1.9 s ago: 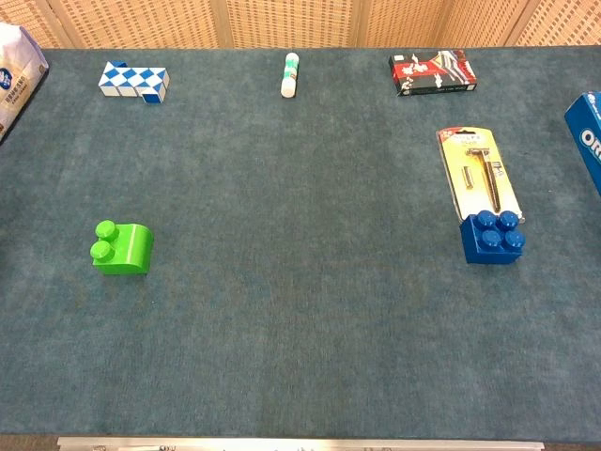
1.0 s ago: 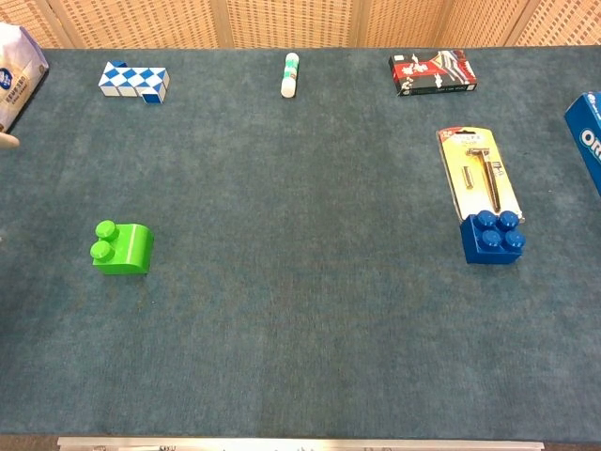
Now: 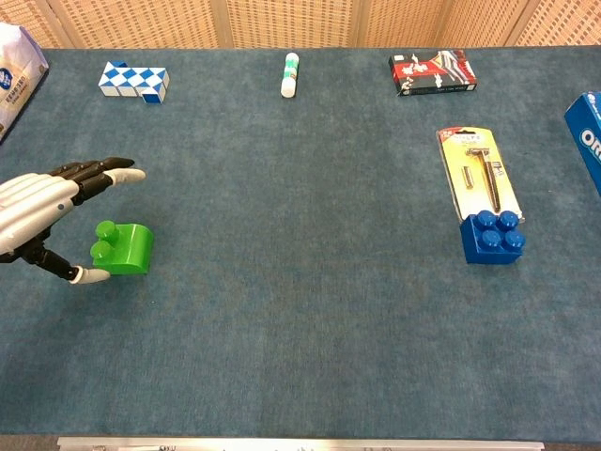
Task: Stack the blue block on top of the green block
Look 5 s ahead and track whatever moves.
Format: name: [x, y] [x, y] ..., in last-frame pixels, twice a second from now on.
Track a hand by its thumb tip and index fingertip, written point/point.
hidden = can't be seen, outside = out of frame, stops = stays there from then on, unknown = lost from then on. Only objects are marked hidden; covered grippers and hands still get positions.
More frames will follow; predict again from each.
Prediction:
green block: [123, 248] [123, 248] [122, 247] [119, 243] [116, 241] [116, 239] [117, 235] [123, 221] [142, 212] [170, 206] [200, 204]
left hand: [109, 275]/[145, 176] [119, 279]/[153, 186] [118, 273]/[149, 185] [106, 267]/[137, 180] [101, 266]/[139, 192] [102, 261]/[135, 210] [102, 254]/[130, 213] [109, 239]/[135, 198] [131, 233]/[149, 190] [163, 227]/[174, 183] [195, 225]/[203, 181]

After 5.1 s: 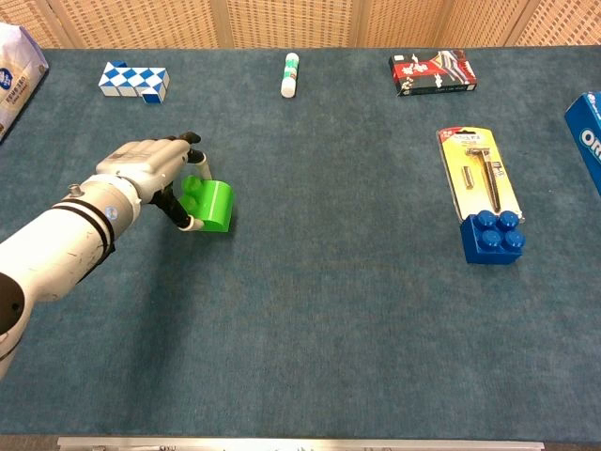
green block: [207, 204] [232, 207] [252, 210] [265, 215] [277, 216] stops
left hand: [202, 225]/[208, 181] [229, 227]/[233, 183] [249, 230]/[253, 186] [262, 234]/[267, 191] [270, 234]/[280, 181] [267, 228]/[280, 165] [185, 208]/[207, 136] [54, 221]/[85, 144] outside outside outside
right hand: outside outside outside outside outside outside outside outside outside [493, 210]/[461, 148] [436, 218]/[390, 145]

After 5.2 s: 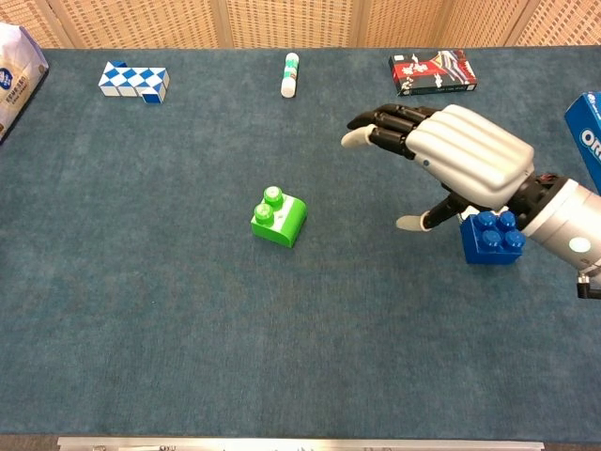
green block: [279, 217] [279, 217] [279, 217] [279, 217] [279, 217] [279, 217] [279, 217] [279, 217] [282, 212] [285, 205] [285, 204]
right hand: [397, 223]/[343, 143] [350, 232]/[283, 166] [314, 243]/[242, 187] [300, 246]/[227, 195] [288, 249]/[216, 201] [291, 243]/[221, 197] [291, 242]/[221, 197] [279, 250]/[208, 205] [284, 240]/[216, 195] [294, 226]/[230, 179] [340, 215]/[273, 156]

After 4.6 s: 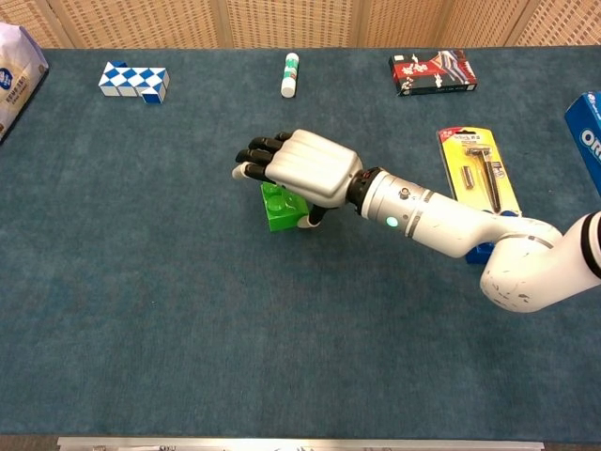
blue block: [492, 238] [492, 238] [492, 238] [492, 238] [492, 238] [492, 238] [492, 238] [491, 238] [489, 238] [454, 199] [387, 178]
right hand: [299, 224]/[234, 177] [350, 213]/[282, 151] [471, 218]/[419, 142] [531, 248]/[484, 171] [536, 262]/[493, 193] [531, 268]/[493, 208] [518, 267]/[489, 211] [509, 263]/[485, 212] [502, 259]/[481, 212] [468, 221]/[446, 171] [404, 199]/[377, 150]

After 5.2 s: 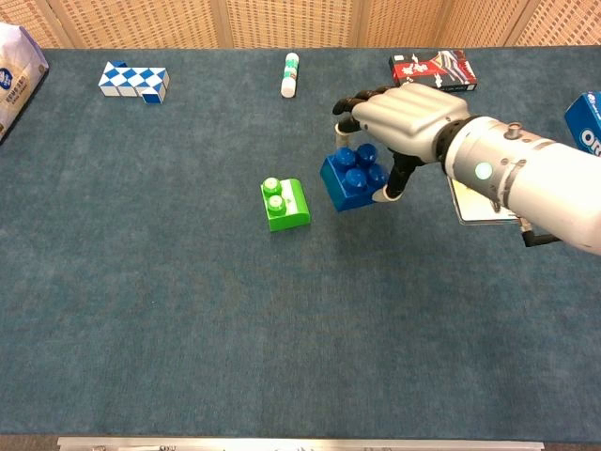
blue block: [354, 178] [311, 176] [290, 174] [290, 179] [286, 182] [283, 184] [283, 189] stops
right hand: [373, 196]/[342, 149] [329, 194]/[298, 149] [309, 187]/[278, 147] [307, 193]/[278, 152] [303, 196]/[273, 156] [299, 198]/[269, 158] [297, 202]/[267, 163] [298, 204]/[266, 164] [293, 204]/[260, 166] [297, 202]/[262, 166] [298, 202]/[260, 163]

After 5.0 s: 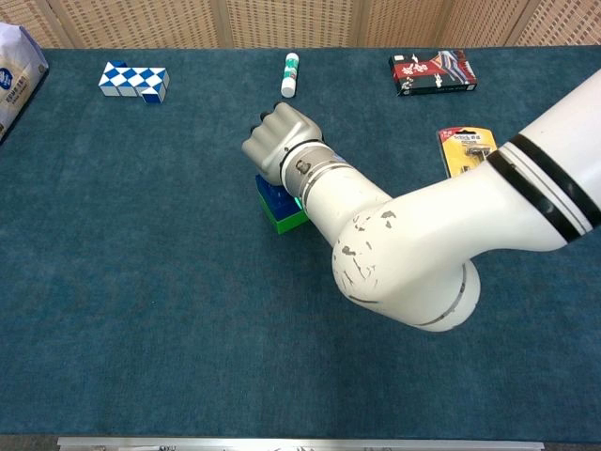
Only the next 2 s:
right hand: [298, 202]/[260, 163] [317, 191]/[257, 129] [380, 184]/[323, 108] [496, 188]/[462, 111] outside

